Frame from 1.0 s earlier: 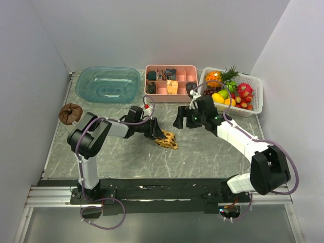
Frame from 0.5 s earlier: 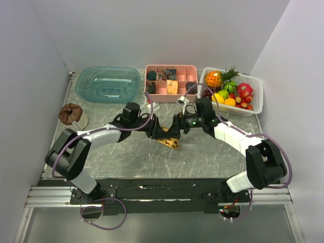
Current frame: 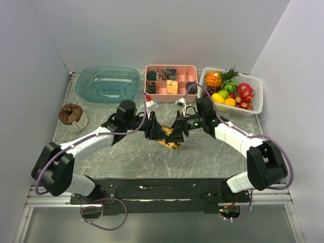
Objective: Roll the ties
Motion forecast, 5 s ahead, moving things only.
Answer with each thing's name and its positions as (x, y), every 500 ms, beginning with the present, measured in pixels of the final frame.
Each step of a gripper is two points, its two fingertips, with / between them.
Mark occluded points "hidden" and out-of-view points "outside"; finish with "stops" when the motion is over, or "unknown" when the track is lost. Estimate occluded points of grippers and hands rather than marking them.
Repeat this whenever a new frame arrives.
yellow tie with black pattern: (169, 138) (169, 137) (169, 130) (168, 115) (172, 91) (179, 80) (182, 80) (184, 82) (183, 85) (183, 88) (182, 89)
robot's left gripper: (167, 135)/(168, 137) (166, 134)/(168, 137) (166, 128)/(168, 130) (155, 105)/(166, 109) (139, 97)/(152, 98) (138, 101)/(151, 101) (138, 101)/(151, 102) (138, 102)/(151, 103) (138, 103)/(151, 104) (138, 105)/(152, 105) (140, 102)/(153, 102)
robot's right gripper: (166, 140)/(167, 133) (166, 140)/(166, 139) (165, 134)/(165, 132) (164, 116)/(166, 114) (169, 90)/(172, 90) (177, 75)/(181, 76) (178, 79)/(182, 80) (182, 79)/(186, 80) (181, 82)/(185, 83) (181, 84)/(185, 85) (180, 88)/(184, 88)

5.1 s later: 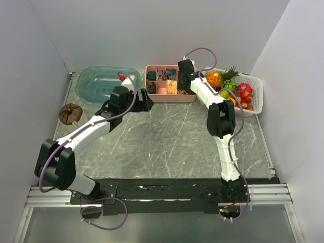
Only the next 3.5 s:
robot's right gripper: (180, 88)/(184, 89) (179, 94)/(183, 94) (178, 94)/(183, 94) (173, 90)/(187, 90) (173, 90)/(187, 90) (175, 84)/(189, 84) (179, 93)/(195, 94) (190, 106)/(207, 107)

